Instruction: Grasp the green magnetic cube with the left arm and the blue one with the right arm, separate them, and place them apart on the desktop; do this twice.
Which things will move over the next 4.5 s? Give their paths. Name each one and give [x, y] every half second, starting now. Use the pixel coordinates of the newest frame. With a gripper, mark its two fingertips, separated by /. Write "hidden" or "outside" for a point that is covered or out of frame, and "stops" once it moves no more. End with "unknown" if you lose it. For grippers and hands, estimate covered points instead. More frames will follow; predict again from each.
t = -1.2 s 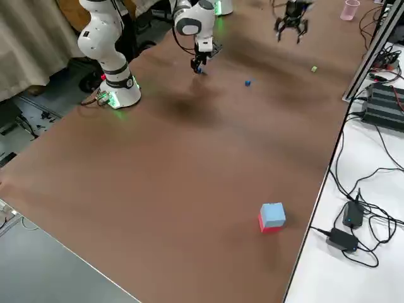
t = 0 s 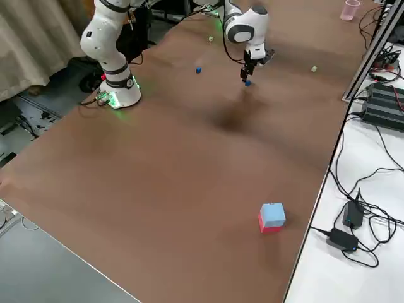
small blue magnetic cube: [247, 83] [248, 83] [260, 83] [279, 82] [296, 82] [307, 87] [306, 104] stops
left gripper: [244, 81]/[246, 78] [246, 83]/[248, 79] [258, 84]/[261, 80] [278, 83]/[280, 80] [295, 84]/[296, 81] [307, 87]/[308, 83] [312, 93]/[311, 86] [308, 84]/[308, 75] [287, 68]/[290, 57] [241, 43]/[251, 30]

